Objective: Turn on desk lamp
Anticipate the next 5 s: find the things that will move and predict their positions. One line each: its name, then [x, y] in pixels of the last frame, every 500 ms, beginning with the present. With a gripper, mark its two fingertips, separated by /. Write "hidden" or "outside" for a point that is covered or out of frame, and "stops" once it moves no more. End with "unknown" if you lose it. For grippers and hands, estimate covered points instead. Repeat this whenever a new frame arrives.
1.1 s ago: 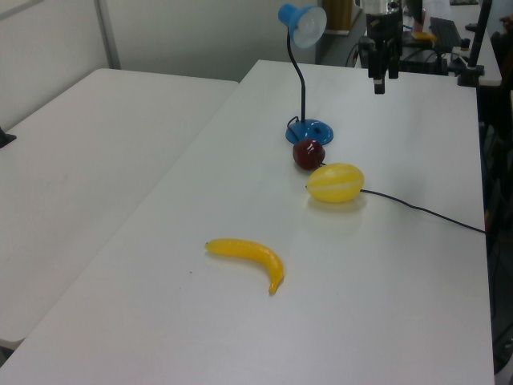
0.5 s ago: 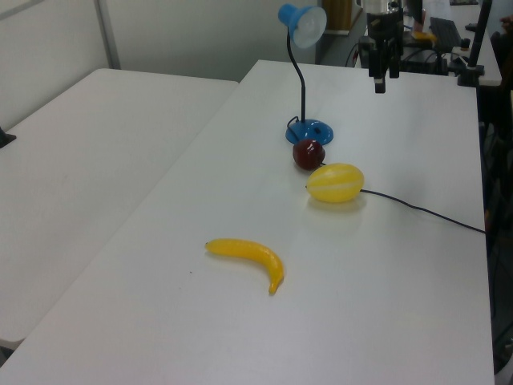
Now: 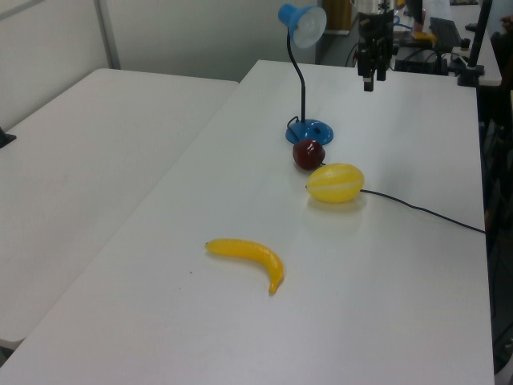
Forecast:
gripper: [382, 80]/[370, 90] [352, 87]/[352, 87] [334, 103]/[334, 103] [330, 113]/[329, 113] [320, 122]/[320, 122] [316, 126]/[316, 126] [314, 128]/[314, 128] [312, 128]/[311, 128] [310, 126]/[309, 126] [319, 117]/[319, 117] [332, 117]/[332, 117]

